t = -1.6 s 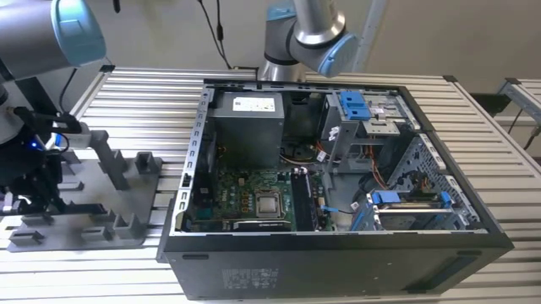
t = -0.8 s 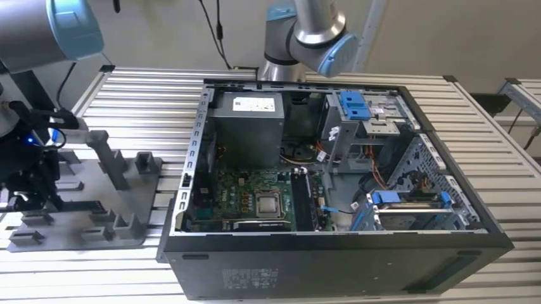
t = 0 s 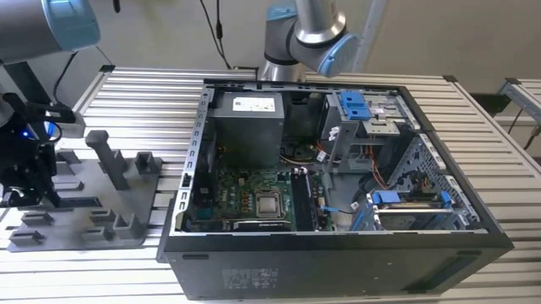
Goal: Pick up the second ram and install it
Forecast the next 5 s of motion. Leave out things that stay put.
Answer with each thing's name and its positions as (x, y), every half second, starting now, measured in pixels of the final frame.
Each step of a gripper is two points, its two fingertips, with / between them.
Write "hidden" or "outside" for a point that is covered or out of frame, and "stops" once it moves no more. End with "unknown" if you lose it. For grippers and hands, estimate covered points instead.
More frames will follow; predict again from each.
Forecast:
black RAM stick: (52, 203) (50, 200) (48, 197) (45, 194) (43, 191) (41, 189) (39, 186) (36, 183) (34, 180) (32, 177) (29, 173)
gripper: (54, 208)/(53, 210) (51, 205)/(50, 207) (49, 202)/(48, 204) (46, 199)/(45, 202) (43, 196)/(42, 198) (40, 193)/(39, 196) (38, 191)/(37, 193) (36, 188)/(35, 191) (33, 185)/(32, 187) (30, 182)/(29, 184) (27, 178)/(26, 180)

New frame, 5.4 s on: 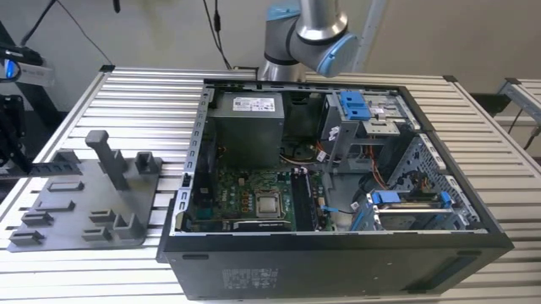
black RAM stick: (27, 171) (26, 168) (25, 165) (25, 162) (24, 159) (23, 157) (23, 156) (22, 155) (19, 151) (15, 147) (11, 143)
gripper: (25, 175)/(23, 177) (22, 172)/(21, 174) (23, 170)/(22, 172) (25, 167)/(24, 169) (23, 164)/(22, 166) (22, 161)/(21, 164) (21, 160)/(20, 162) (20, 159)/(19, 161) (17, 155)/(15, 157) (12, 152)/(10, 154) (6, 146)/(4, 148)

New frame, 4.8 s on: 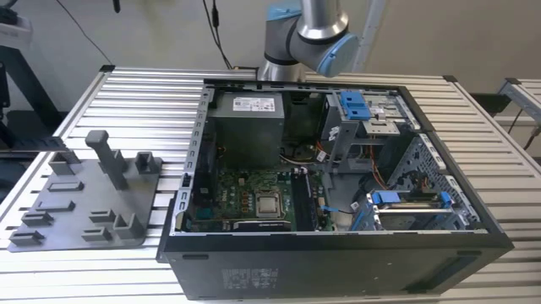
black RAM stick: (13, 145) (8, 138) (7, 134) (10, 133) (14, 133) (18, 132) (23, 132) (32, 132) (41, 132) (50, 132) (59, 132)
gripper: (8, 148)/(6, 151) (2, 142)/(1, 144) outside outside outside (7, 136)/(5, 138) (18, 136)/(16, 138) (27, 136)/(25, 138) (35, 135)/(34, 138) (44, 135)/(43, 138) (55, 135)/(53, 137)

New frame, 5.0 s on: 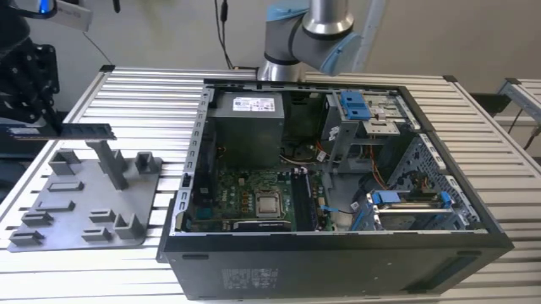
black RAM stick: (59, 132) (70, 132) (80, 132) (90, 132) (100, 132) (112, 132) (124, 132) (136, 132) (147, 132) (158, 132) (170, 132)
gripper: (55, 135)/(53, 137) (65, 135)/(63, 137) (75, 135)/(74, 137) (85, 135)/(84, 137) (95, 135)/(94, 137) (106, 134)/(105, 137) (118, 134)/(117, 137) (129, 134)/(128, 136) (140, 134)/(140, 136) (152, 134)/(151, 136) (164, 134)/(163, 136)

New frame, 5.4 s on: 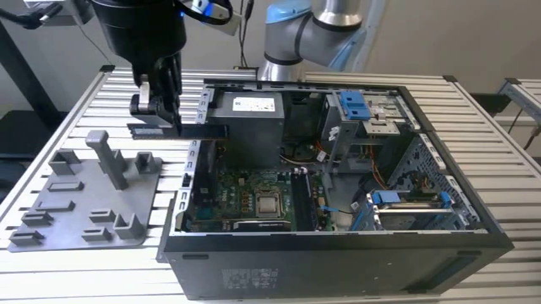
black RAM stick: (179, 132) (191, 132) (203, 132) (215, 132) (227, 132) (239, 132) (251, 132) (263, 132) (275, 132) (287, 132) (299, 132)
gripper: (173, 133)/(173, 136) (185, 133)/(184, 136) (197, 133)/(197, 135) (209, 133)/(209, 135) (220, 133)/(220, 135) (232, 133)/(232, 135) (244, 132)/(244, 135) (256, 132)/(257, 134) (269, 132)/(269, 134) (281, 132)/(281, 134) (293, 132)/(294, 134)

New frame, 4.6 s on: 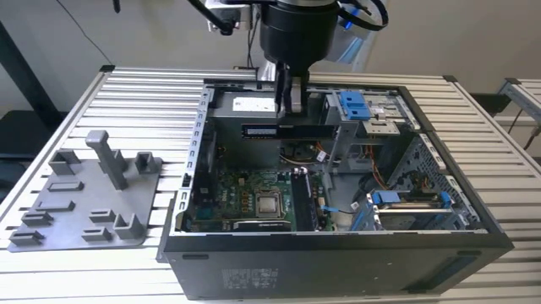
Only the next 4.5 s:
black RAM stick: (289, 132) (301, 132) (313, 132) (324, 132) (332, 132) (334, 132) (335, 132) (335, 132) (333, 126) (331, 121)
gripper: (283, 132)/(284, 134) (296, 132)/(296, 134) (307, 132)/(308, 134) (318, 131)/(319, 133) (327, 131)/(328, 133) (328, 131)/(328, 133) (328, 131)/(329, 134) (328, 131)/(329, 133) (327, 127)/(327, 129) (323, 118)/(324, 120)

